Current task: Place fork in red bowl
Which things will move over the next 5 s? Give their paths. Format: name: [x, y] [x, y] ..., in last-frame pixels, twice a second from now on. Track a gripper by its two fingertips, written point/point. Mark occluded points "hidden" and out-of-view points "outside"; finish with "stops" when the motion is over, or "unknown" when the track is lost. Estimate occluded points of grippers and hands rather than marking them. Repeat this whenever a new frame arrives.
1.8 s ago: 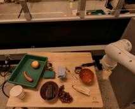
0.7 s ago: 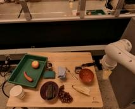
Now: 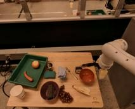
robot's right gripper: [101, 78]/[97, 63] [98, 78]/[94, 63] [96, 79]/[91, 64] [92, 79]/[87, 65] [88, 80]/[83, 66] [85, 81]/[80, 67] [83, 81]/[77, 68] [82, 76]/[72, 66] [78, 73]/[65, 67] [76, 71]/[63, 67] [74, 70]/[63, 67]

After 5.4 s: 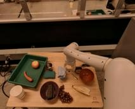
robot's right gripper: [74, 71]/[64, 67] [75, 72]/[64, 68] [75, 72]/[64, 69] [75, 73]/[64, 70] [75, 73]/[64, 70] [75, 74]/[63, 70] [72, 73]/[66, 70] [70, 72]/[69, 71] [71, 68]/[69, 67] [74, 71]/[65, 69] [76, 71]/[64, 71]

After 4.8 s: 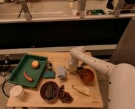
metal fork: [71, 72] [71, 72] [71, 72] [71, 73] [70, 73] [70, 72] [71, 69] [74, 67] [77, 66] [81, 66] [83, 69]
robot's right gripper: [76, 71]/[64, 71] [75, 70]/[63, 71] [74, 71]/[64, 72] [71, 72]/[67, 72] [70, 72]/[67, 72] [69, 69]/[69, 69] [70, 67]/[70, 67] [73, 64]/[72, 64] [77, 63]/[76, 63] [81, 63]/[80, 63] [84, 66]/[84, 65]

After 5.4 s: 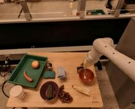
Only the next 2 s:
metal fork: [85, 71] [86, 73] [87, 74] [87, 75] [88, 75]
robot's right gripper: [86, 67]/[85, 67] [86, 68]/[86, 68] [87, 70]/[86, 70] [88, 71]/[87, 70] [91, 71]/[86, 71]

